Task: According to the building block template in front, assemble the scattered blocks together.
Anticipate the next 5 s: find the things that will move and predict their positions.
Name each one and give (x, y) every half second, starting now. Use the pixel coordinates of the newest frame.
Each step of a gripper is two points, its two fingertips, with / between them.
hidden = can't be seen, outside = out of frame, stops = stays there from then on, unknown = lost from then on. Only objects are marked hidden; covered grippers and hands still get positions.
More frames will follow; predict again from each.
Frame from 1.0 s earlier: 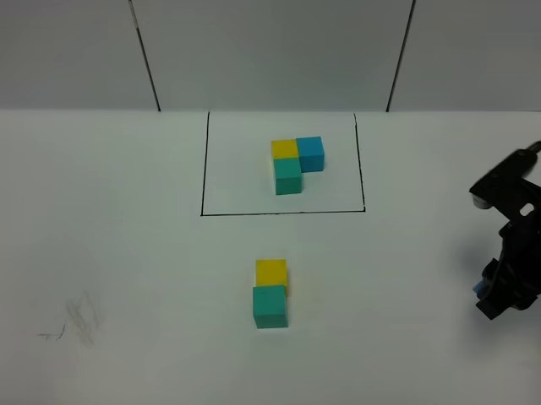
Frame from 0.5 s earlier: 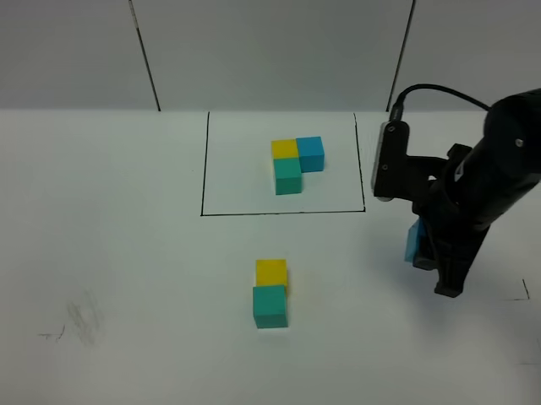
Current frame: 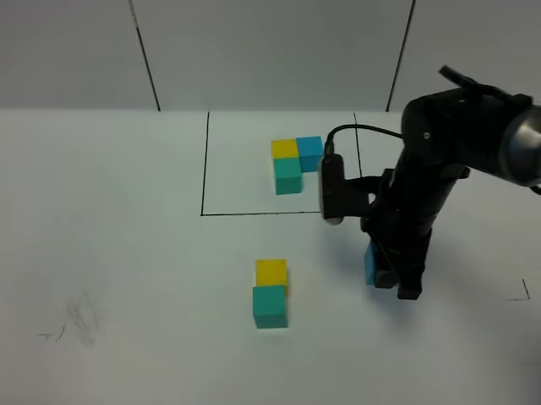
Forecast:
blue cube: (381, 264) (340, 249) (318, 249) (313, 256) (310, 256) (308, 267) (306, 273) (305, 274) (303, 278) stops
black robot gripper: (385, 283)/(382, 251) (344, 266)/(340, 236) (319, 267)/(317, 237) (313, 275)/(312, 244) (310, 274)/(310, 244) (308, 284)/(307, 254) (306, 288)/(306, 259) (305, 290)/(304, 260) (303, 295)/(302, 265) (302, 297)/(301, 267) (303, 305)/(301, 260)

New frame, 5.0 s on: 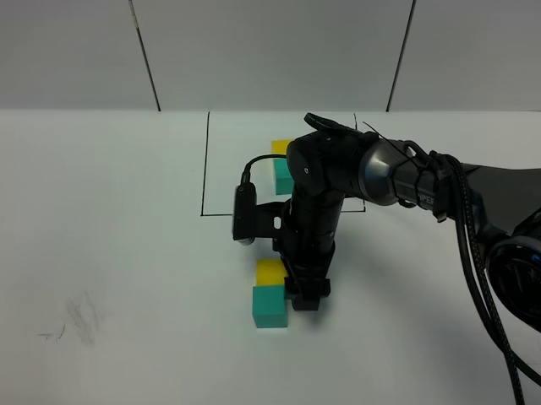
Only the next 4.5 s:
black robot gripper: (303, 305)/(301, 259) (317, 275)/(321, 256) (423, 164)/(418, 151) outside outside outside outside outside outside outside

